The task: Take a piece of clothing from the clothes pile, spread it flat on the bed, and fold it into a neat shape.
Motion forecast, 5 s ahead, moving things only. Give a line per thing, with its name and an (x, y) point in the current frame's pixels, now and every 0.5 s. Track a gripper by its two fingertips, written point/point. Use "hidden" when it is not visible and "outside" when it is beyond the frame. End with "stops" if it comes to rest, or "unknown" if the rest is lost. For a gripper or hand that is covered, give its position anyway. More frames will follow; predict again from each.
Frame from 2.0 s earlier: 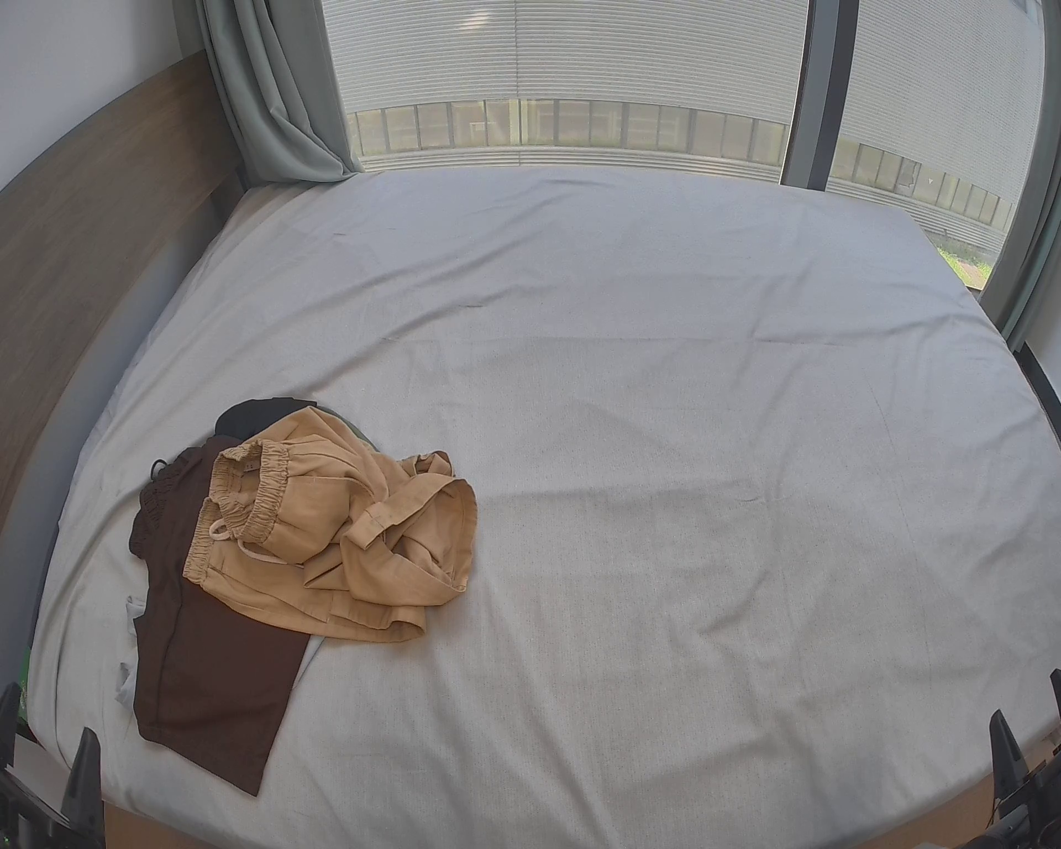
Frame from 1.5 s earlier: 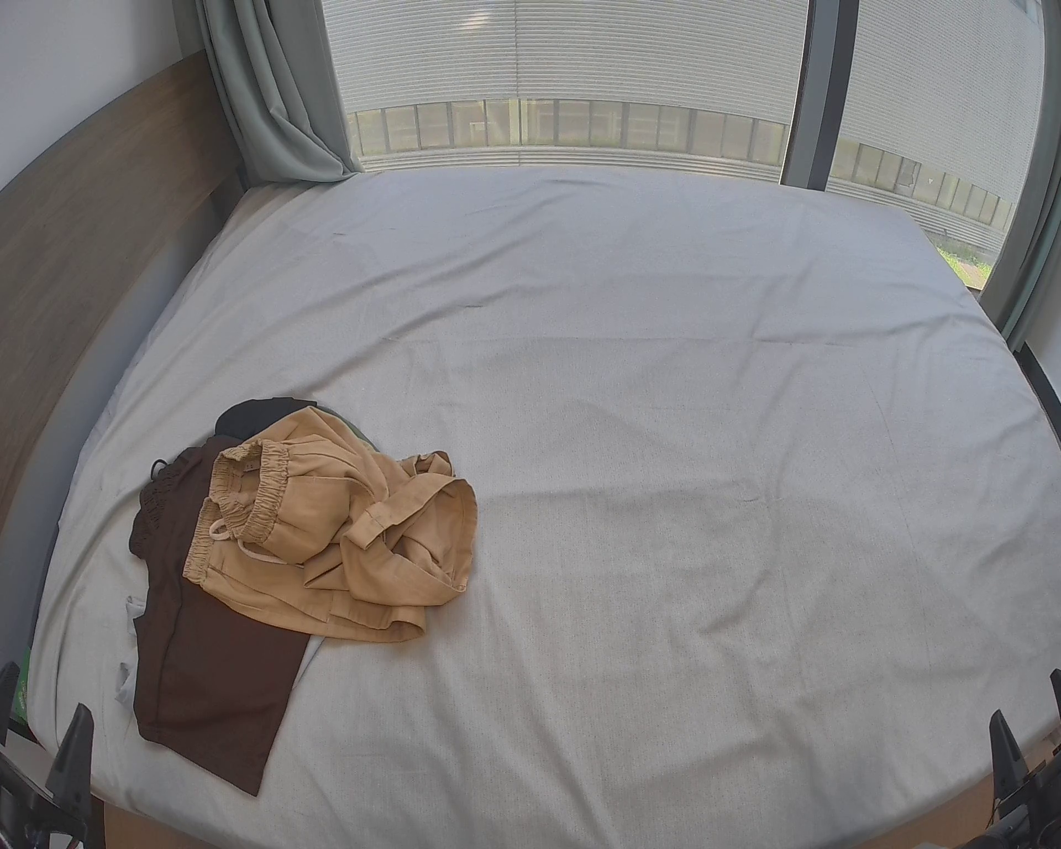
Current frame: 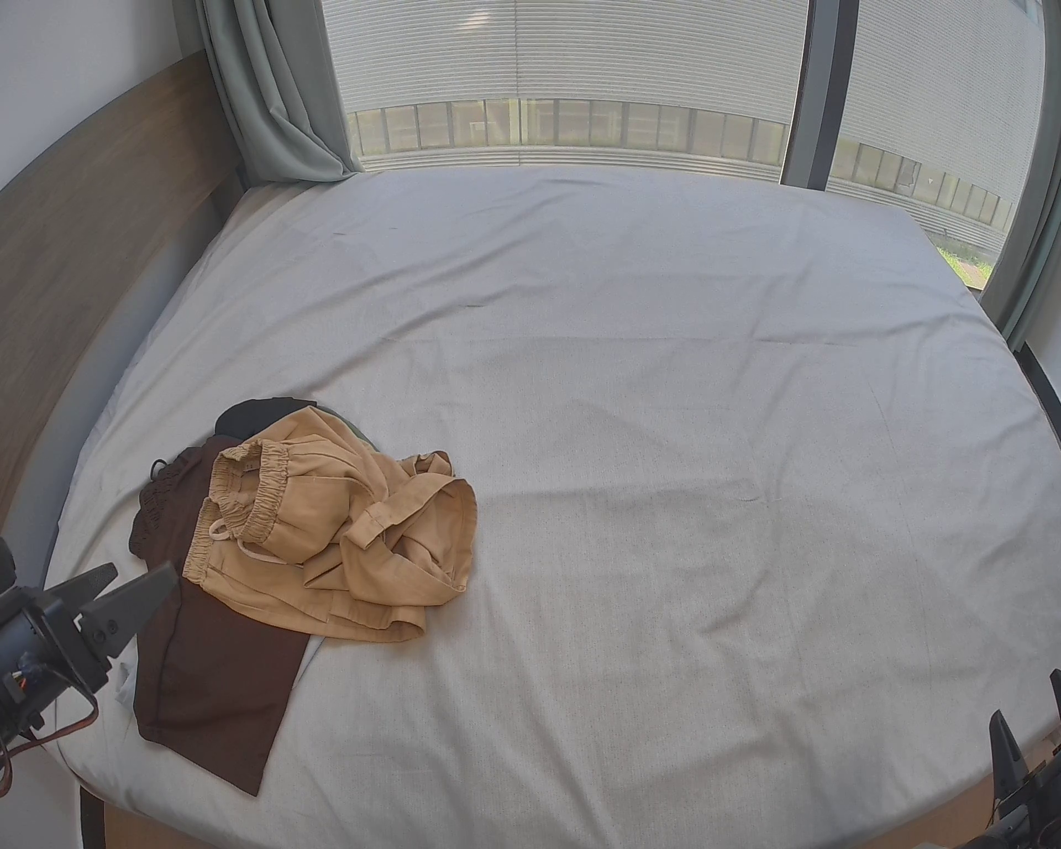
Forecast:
robot's left gripper: (115, 570)/(169, 573) (154, 528)/(212, 520) (191, 513)/(247, 499) (221, 495)/(277, 476) (246, 477)/(300, 457) (266, 474)/(319, 455) (278, 474)/(331, 455) (308, 474)/(314, 471) (307, 477)/(309, 476) (287, 474)/(289, 473) (289, 477)/(292, 476)

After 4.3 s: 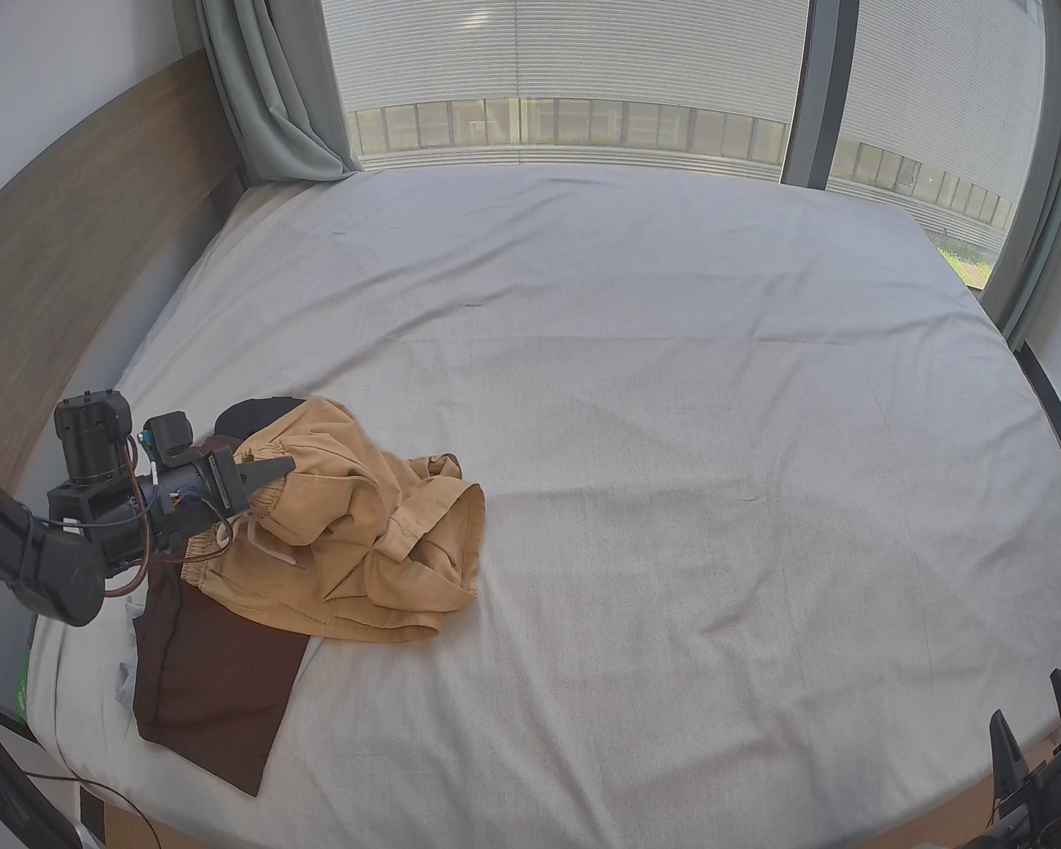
tan drawstring shorts: (340, 531) (343, 532) (347, 533) (351, 534) (359, 535) (384, 536) (426, 532) (481, 539) (574, 556) (693, 583) (776, 541)
robot's left gripper: (291, 467)/(294, 466) (284, 478)/(287, 477) (299, 483)/(301, 483) (303, 485)/(306, 484) (328, 467)/(331, 466) (367, 454)/(371, 452) (456, 454)/(460, 451) (569, 462)/(573, 459) (712, 517)/(717, 515) (868, 457)/(873, 454) (756, 256)/(759, 247)

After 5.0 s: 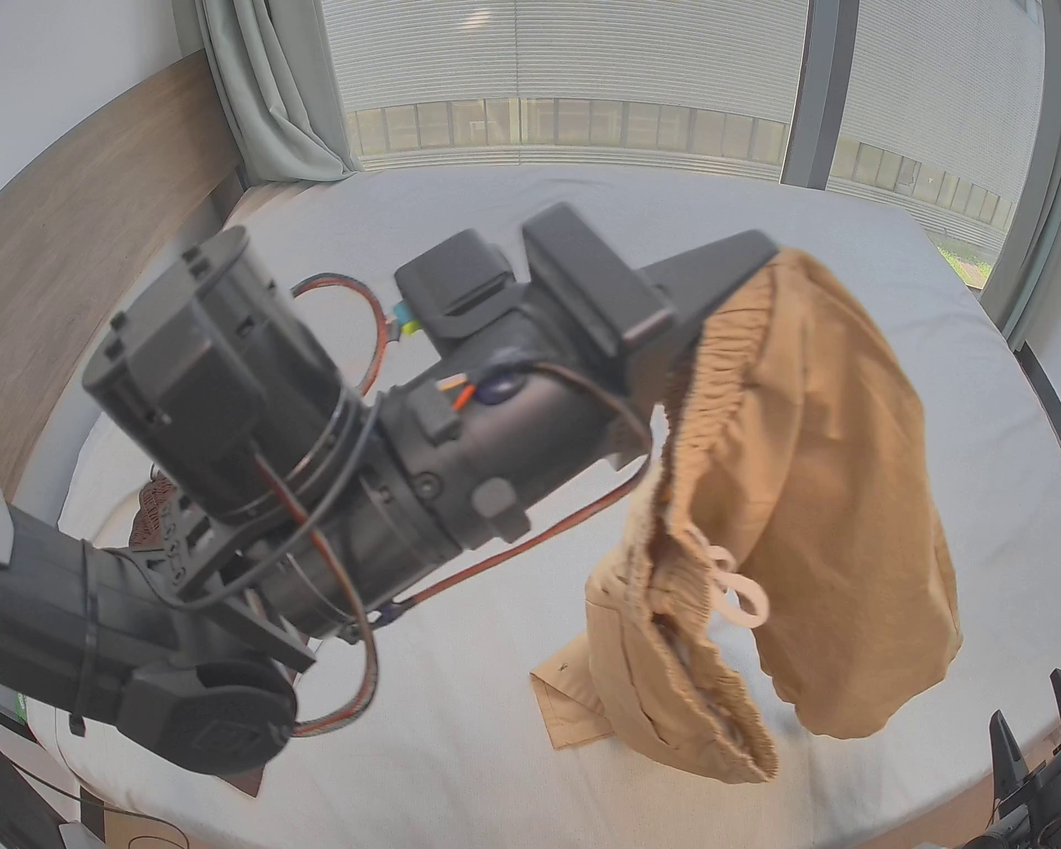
tan drawstring shorts: (776, 541) (574, 599) (557, 609) (550, 605) (543, 605) (540, 608) (537, 607) stops
robot's left gripper: (756, 256)/(759, 247) (544, 426)/(546, 423) (479, 490)/(482, 488) (435, 473)/(437, 471) (403, 474)/(406, 472) (388, 482)/(391, 480) (381, 482)/(384, 480) (378, 479)/(380, 478) (381, 477)/(384, 476) (377, 469)/(380, 467) (379, 467)/(382, 465)
robot's right gripper: (998, 711)/(1054, 672) (998, 711)/(1054, 672) (998, 711)/(1054, 672) (998, 711)/(1054, 671) (998, 711)/(1054, 671) (998, 712)/(1054, 672) (996, 713)/(1054, 670) (997, 713)/(1055, 670) (997, 713)/(1055, 670) (1060, 661)/outside outside

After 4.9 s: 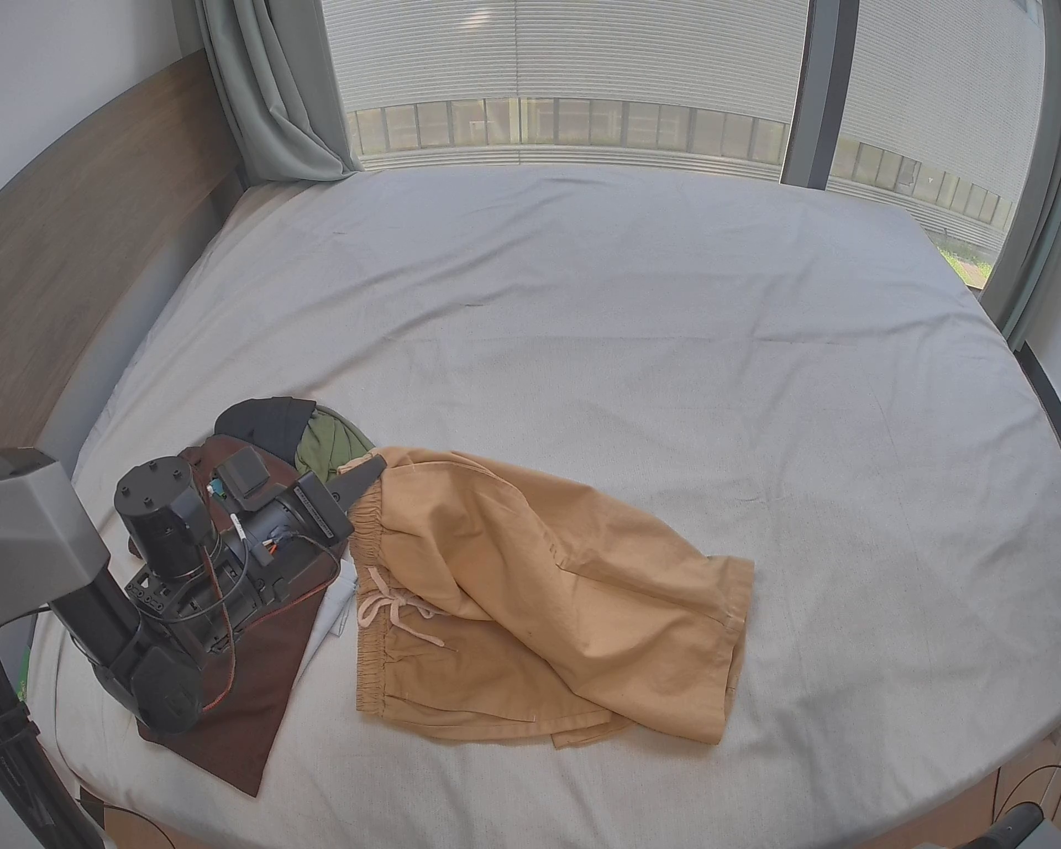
robot's left gripper: (379, 467)/(382, 465) (379, 469)/(382, 468) (382, 480)/(384, 479) (368, 482)/(371, 481) (356, 483)/(359, 482) (355, 488)/(358, 487) (356, 490)/(359, 489) (357, 495)/(360, 494) stops
robot's right gripper: outside (985, 516)/(1028, 481) (924, 535)/(964, 502) (856, 534)/(888, 517) (799, 540)/(837, 540) (762, 546)/(802, 553) (741, 560)/(783, 571) (720, 584)/(763, 595) (709, 608)/(752, 621) (697, 598)/(737, 614) (686, 596)/(724, 612)

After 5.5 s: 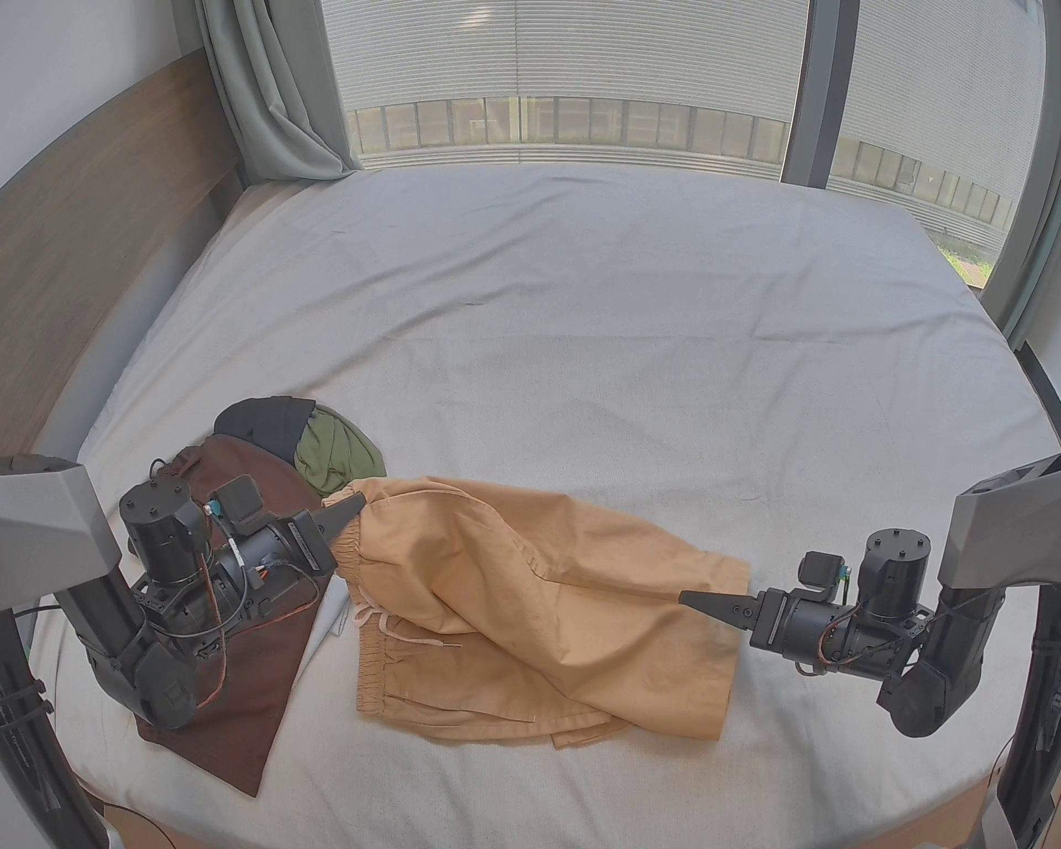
tan drawstring shorts: (529, 610) (529, 610) (530, 609) (529, 607) (529, 606) (529, 607) (529, 605) (529, 596) (529, 583) (529, 574) (527, 561)
robot's left gripper: (360, 502)/(363, 501) (359, 501)/(362, 500) (359, 500)/(362, 499) (359, 494)/(362, 493) (359, 494)/(362, 493) (359, 494)/(363, 493) (359, 492)/(362, 491) (359, 472)/(362, 471) (354, 446)/(356, 445) (353, 432)/(356, 432) (332, 410)/(335, 410)
robot's right gripper: (683, 594)/(718, 607) (665, 596)/(702, 610) (680, 600)/(682, 601) (687, 567)/(689, 568) (674, 575)/(695, 581) (664, 561)/(705, 575) (685, 574)/(688, 575) (691, 552)/(693, 552) (704, 508)/(706, 509) (708, 493)/(710, 493) (712, 469)/(714, 469)

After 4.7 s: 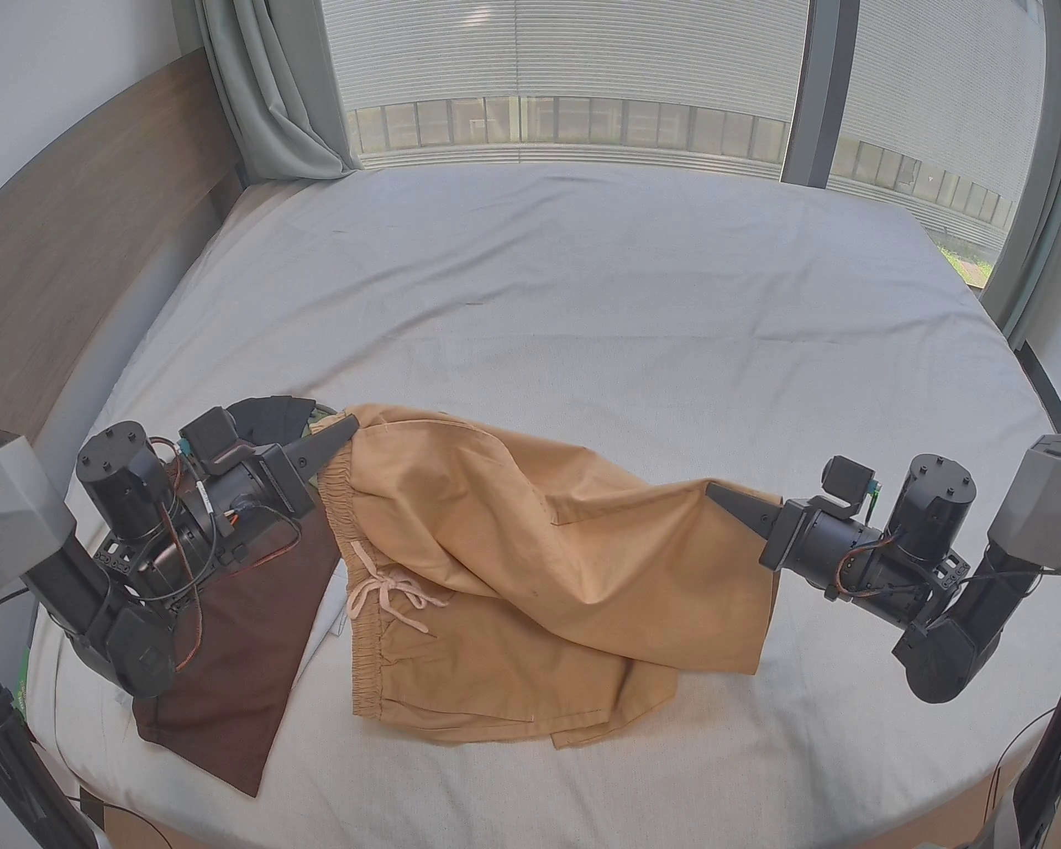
tan drawstring shorts: (529, 570) (526, 556) (530, 544) (536, 534) (541, 527) (545, 521) (547, 517) (547, 514) (544, 511) stops
robot's left gripper: (351, 425)/(353, 424) (322, 405)/(325, 404) (315, 397)/(317, 397) (309, 397)/(311, 397) (305, 398)/(307, 398) (304, 403)/(306, 402) (295, 398)/(298, 398) (292, 397)/(294, 397) (292, 393)/(294, 393) (301, 390)/(303, 390) (319, 384)/(322, 383)
robot's right gripper: (710, 486)/(712, 486) (719, 449)/(720, 449) (737, 412)/(738, 412) (756, 380)/(757, 381) (773, 360)/(774, 361) (789, 346)/(791, 347) (803, 338)/(804, 339) (813, 336)/(814, 337) (812, 337)/(813, 338) (786, 326)/(787, 327) (760, 335)/(761, 336)

